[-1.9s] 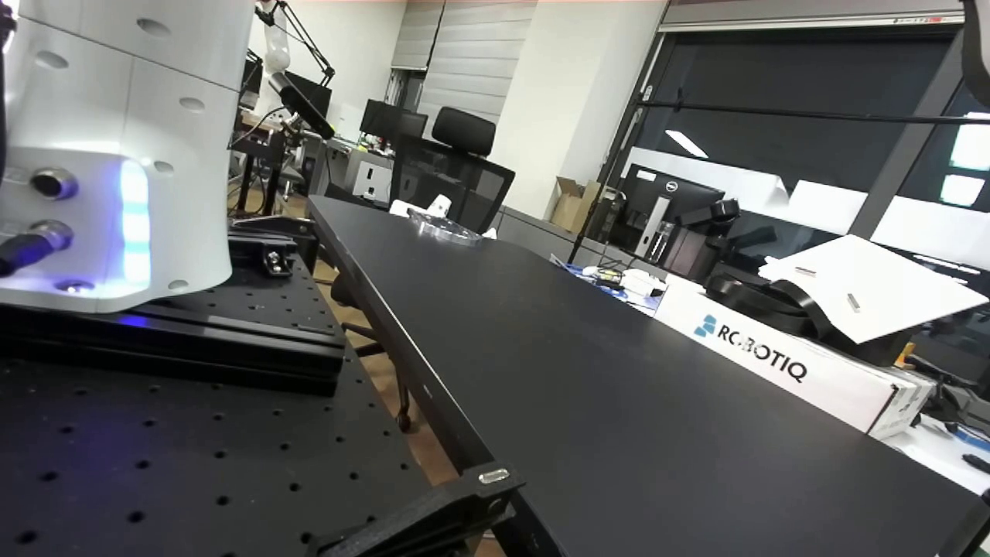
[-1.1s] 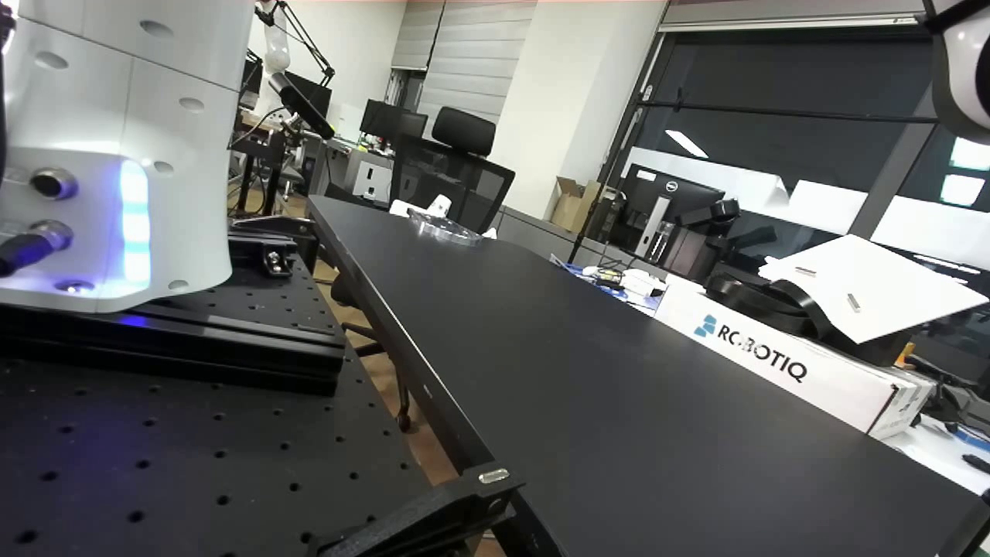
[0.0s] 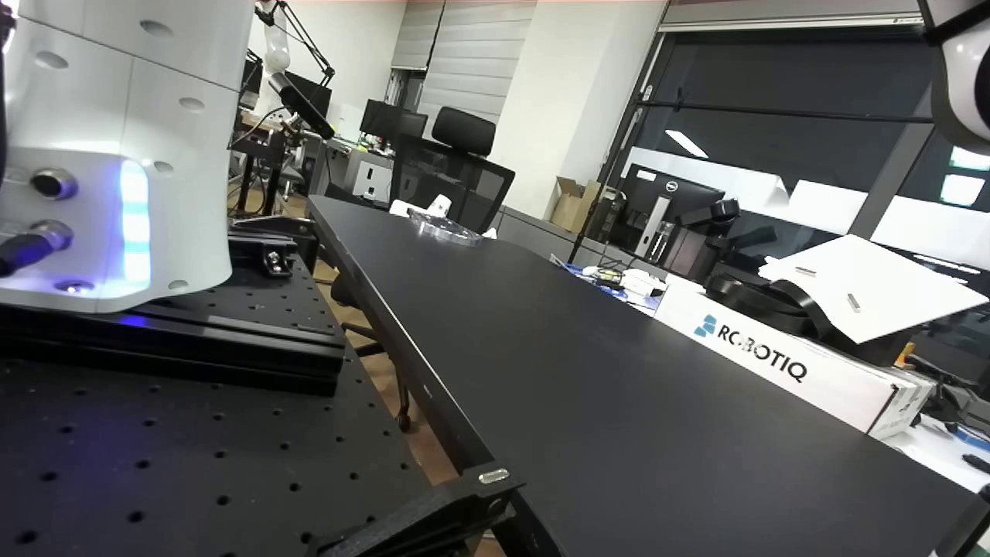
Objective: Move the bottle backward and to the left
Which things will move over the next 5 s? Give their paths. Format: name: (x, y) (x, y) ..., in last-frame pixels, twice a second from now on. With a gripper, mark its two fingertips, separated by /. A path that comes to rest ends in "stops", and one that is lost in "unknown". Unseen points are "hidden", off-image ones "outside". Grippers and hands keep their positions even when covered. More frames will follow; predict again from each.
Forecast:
dark bottle with green label: (973, 532) (945, 478) (871, 380) (733, 307) (617, 275) (609, 277) (605, 278) (629, 290) (620, 319) (612, 352) (597, 373)
black two-finger gripper: outside outside (866, 282)/(888, 302) (759, 247)/(772, 266) (643, 215)/(650, 233) (634, 217)/(648, 238) (630, 218)/(647, 240) (647, 230)/(673, 250) (636, 260)/(661, 283) (626, 296)/(650, 321) (614, 317)/(633, 345)

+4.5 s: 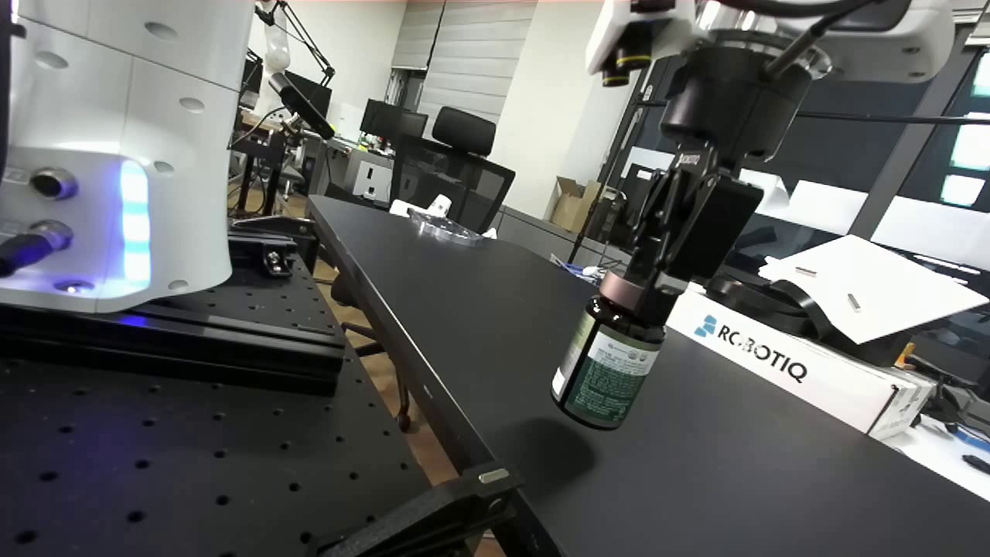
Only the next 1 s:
dark bottle with green label: (611, 354) (597, 373) (591, 376)
black two-finger gripper: (625, 299)/(650, 323) (615, 315)/(634, 344) (625, 286)/(651, 330)

